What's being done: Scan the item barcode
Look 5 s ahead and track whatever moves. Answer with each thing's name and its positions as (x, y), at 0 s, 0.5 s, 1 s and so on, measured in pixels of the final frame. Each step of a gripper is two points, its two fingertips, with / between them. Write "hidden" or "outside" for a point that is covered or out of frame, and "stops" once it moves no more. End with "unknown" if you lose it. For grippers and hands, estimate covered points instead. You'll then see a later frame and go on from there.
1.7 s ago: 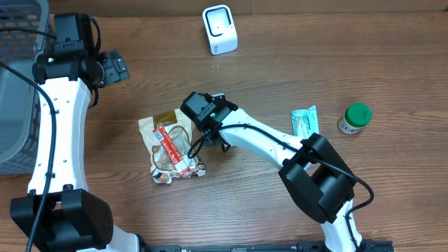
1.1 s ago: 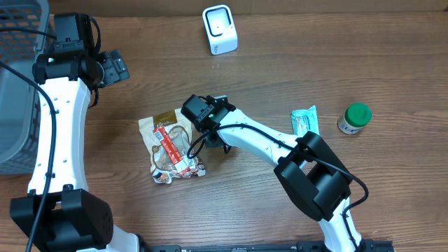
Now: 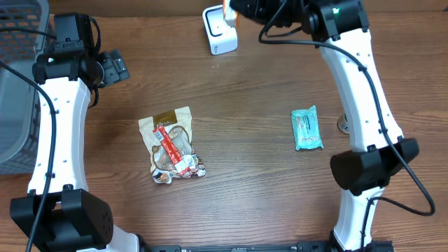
small orange packet: (230, 12) (225, 12) (220, 13) (217, 16) (217, 21) (220, 19) (259, 60) (307, 112) (311, 135) stops
robot's right gripper: (232, 3)/(232, 3) (217, 8)/(217, 9) (215, 18)/(215, 18) (221, 11)/(221, 11) (220, 21)/(220, 21) (223, 18)/(223, 18) (262, 55)/(262, 55) (304, 107)/(307, 107) (309, 128)/(322, 126) (269, 99)/(284, 97) (178, 150)/(188, 143)

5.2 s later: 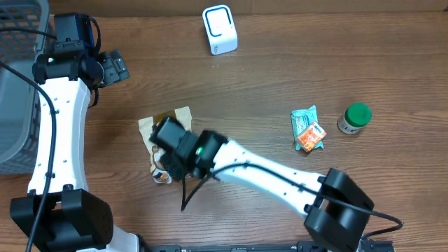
red stick sachet: (171, 150) (171, 150) (170, 149) (168, 149) (171, 136) (176, 130) (176, 126) (188, 110) (194, 103) (194, 105) (193, 107)
robot's left gripper: (80, 84)/(116, 69) (80, 84)/(116, 69) (80, 84)/(116, 69) (80, 84)/(116, 69) (80, 84)/(116, 69) (80, 84)/(116, 69) (80, 84)/(116, 69) (96, 89)/(130, 74) (149, 87)/(177, 74) (188, 79)/(188, 79) (180, 89)/(180, 89)
robot's right gripper: (171, 165)/(181, 157) (173, 166)/(180, 160) (177, 167)/(182, 162) (177, 168)/(185, 162) (182, 153)/(184, 152) (187, 148)/(188, 147) (186, 144)/(187, 143) (196, 127)/(197, 126) (200, 122)/(200, 122) (198, 121)/(198, 121) (198, 114)/(212, 111)

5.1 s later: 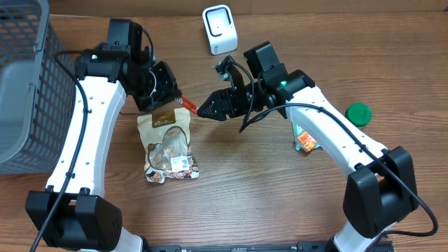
red stick sachet: (193, 108) (198, 113) (198, 113) (198, 113) (216, 121) (220, 122) (219, 123) (218, 123) (219, 130) stops
robot's left gripper: (176, 96)/(176, 95) (161, 105)/(164, 103) (151, 108)/(174, 92) (176, 85)/(188, 82) (199, 107)/(206, 104) (237, 119)/(246, 117) (215, 87)/(219, 86) (206, 101)/(209, 101) (203, 141)/(205, 141) (216, 144)/(216, 144) (214, 115)/(216, 115)
robot's right gripper: (200, 115)/(212, 111) (203, 128)/(221, 117) (208, 116)/(226, 107) (217, 128)/(231, 123) (234, 134)/(249, 130) (250, 130)/(252, 130) (228, 138)/(228, 138) (232, 149)/(232, 149) (242, 134)/(242, 134) (232, 137)/(236, 138) (227, 143)/(233, 145)

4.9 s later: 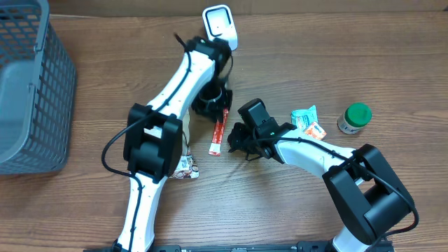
red stick sachet: (219, 130) (219, 133) (219, 135) (218, 136) (218, 136) (218, 137) (225, 130) (232, 124) (243, 48) (248, 14) (245, 20)
robot's left gripper: (216, 120)/(219, 120) (214, 123)/(216, 123) (215, 127)/(216, 128) (215, 128)/(216, 128) (215, 128)/(216, 128) (215, 128)/(216, 128) (214, 127)/(214, 127) (173, 61)/(179, 60) (110, 61)/(140, 46) stops
robot's right gripper: (229, 141)/(236, 143) (220, 148)/(227, 149) (218, 147)/(226, 149) (213, 157)/(215, 157) (214, 149)/(219, 151) (215, 148)/(218, 149) (223, 149)/(223, 149) (232, 143)/(232, 143) (246, 45)/(246, 45) (263, 18)/(263, 18) (254, 43)/(254, 43)

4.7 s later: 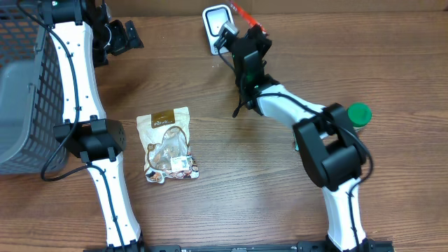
red stick sachet: (248, 17) (243, 22) (238, 27) (233, 31) (235, 17) hidden (352, 42) (328, 132) (332, 136) stops
robot's right gripper: (257, 31)/(257, 31) (249, 42)/(249, 42) (238, 15)/(238, 15) (244, 41)/(244, 41) (242, 36)/(242, 36) outside (343, 88)/(343, 88) (328, 122)/(328, 122) (326, 127)/(331, 126) (309, 123)/(325, 123) (234, 100)/(245, 101)

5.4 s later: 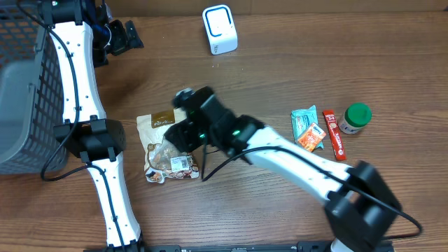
beige and brown snack pouch: (167, 145) (171, 143) (196, 138) (224, 136) (224, 136) (224, 136) (223, 135) (223, 135) (216, 135) (209, 136) (209, 136)
robot's right gripper: (166, 138)/(181, 128) (159, 148)/(175, 136) (182, 147)/(207, 134) (208, 125)/(242, 124) (247, 137)/(265, 143) (235, 158)/(248, 169) (194, 161)/(204, 167) (235, 149)/(240, 153) (230, 158)/(236, 163) (189, 170)/(201, 174) (195, 119)/(225, 111)

